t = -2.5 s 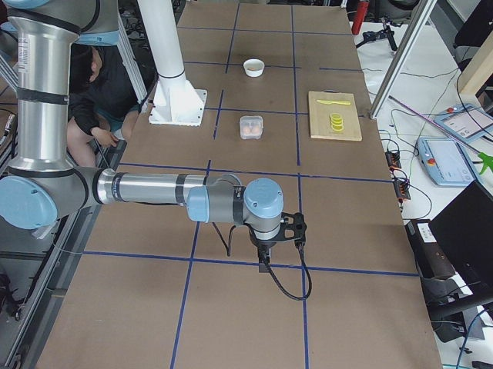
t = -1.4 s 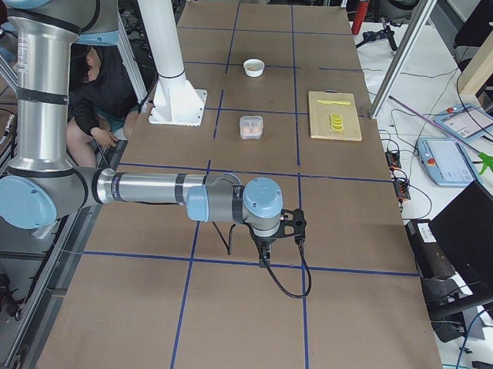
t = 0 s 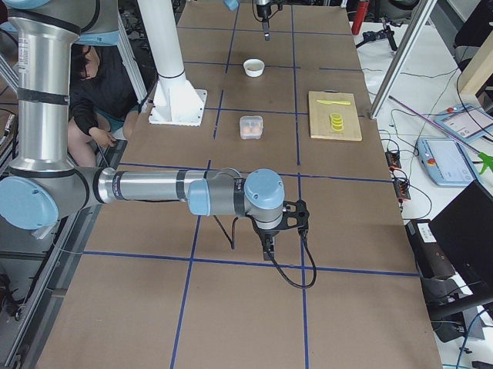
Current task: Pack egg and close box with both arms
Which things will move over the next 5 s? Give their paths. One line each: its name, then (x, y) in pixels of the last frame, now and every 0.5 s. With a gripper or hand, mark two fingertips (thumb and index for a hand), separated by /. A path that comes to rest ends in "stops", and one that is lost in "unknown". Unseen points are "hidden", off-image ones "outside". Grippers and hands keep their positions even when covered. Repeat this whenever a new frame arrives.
robot's left gripper: (268, 34)/(267, 40) (259, 51)/(259, 56) (256, 60)/(256, 65) (253, 63)/(253, 68) (252, 64)/(251, 69) (252, 65)/(251, 70) stops

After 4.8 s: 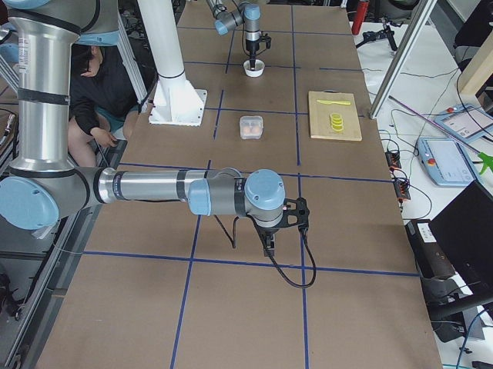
brown egg: (253, 70) (253, 70) (253, 70) (253, 70) (253, 70) (253, 70) (251, 66) (250, 62) (248, 58) (255, 70) (258, 83)
robot's left gripper: (252, 68)/(252, 73) (251, 68)/(251, 74) (250, 69)/(250, 74) (250, 70)/(250, 74) (251, 69)/(250, 73) (251, 69)/(250, 73) (251, 69)/(251, 72) (250, 66)/(250, 70) (248, 57)/(247, 61) (255, 64)/(255, 67) (258, 85)/(257, 88)

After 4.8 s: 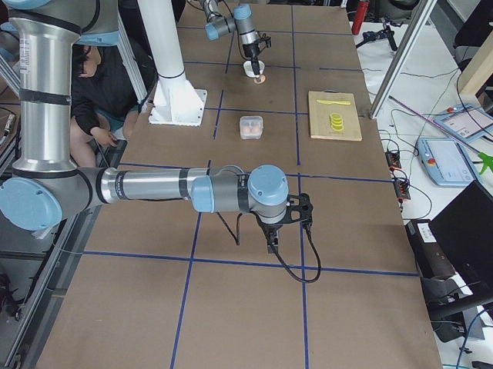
brown egg: (260, 78) (255, 92) (250, 106) (250, 110) (249, 114) (249, 118) (248, 121) (248, 123) hidden hidden hidden
robot's left gripper: (259, 80)/(259, 82) (252, 97)/(251, 100) (251, 109)/(250, 111) (252, 116)/(250, 119) (250, 118)/(248, 120) (248, 118)/(246, 121) (249, 114)/(245, 118) (258, 101)/(255, 104) (268, 78)/(264, 85) (287, 48)/(283, 56) (295, 28)/(289, 38)
robot's right gripper: (271, 217)/(273, 245) (271, 218)/(273, 246) (271, 219)/(272, 247) (271, 219)/(272, 247) (270, 219)/(272, 247) (271, 219)/(272, 247) (271, 219)/(273, 247) (273, 211)/(275, 239) (275, 179)/(275, 204) (271, 159)/(270, 180) (259, 144)/(258, 156)

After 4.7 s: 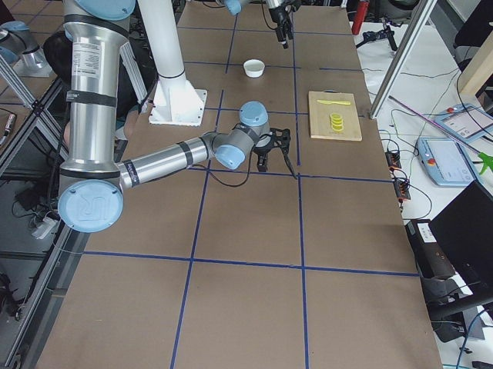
robot's left gripper: (291, 40)/(286, 49) (299, 21)/(292, 31) (301, 16)/(294, 27) (301, 16)/(294, 27) (301, 16)/(294, 27) (301, 17)/(294, 28) (295, 23)/(287, 33) (302, 10)/(294, 20) outside outside outside
robot's right gripper: (266, 151)/(264, 169) (255, 145)/(255, 150) (250, 137)/(250, 137) (250, 127)/(250, 127) (253, 107)/(253, 107) (256, 96)/(256, 98) (268, 87)/(267, 103) (283, 105)/(285, 121) (291, 141)/(296, 159) (279, 192)/(289, 215) (264, 220)/(270, 246)

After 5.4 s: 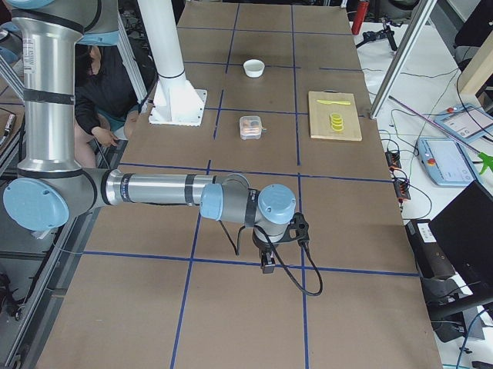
person's hand: (119, 139)/(116, 145) (119, 139)/(116, 145) (119, 139)/(116, 145) (108, 114)/(110, 114) (114, 103)/(118, 102) (124, 102)/(130, 103) stops
robot's right gripper: (260, 238)/(264, 265) (263, 242)/(264, 271) (265, 247)/(265, 276) (265, 248)/(264, 277) (265, 248)/(264, 277) (266, 246)/(265, 276) (271, 240)/(270, 269) (273, 235)/(270, 264) (268, 234)/(266, 261) stops

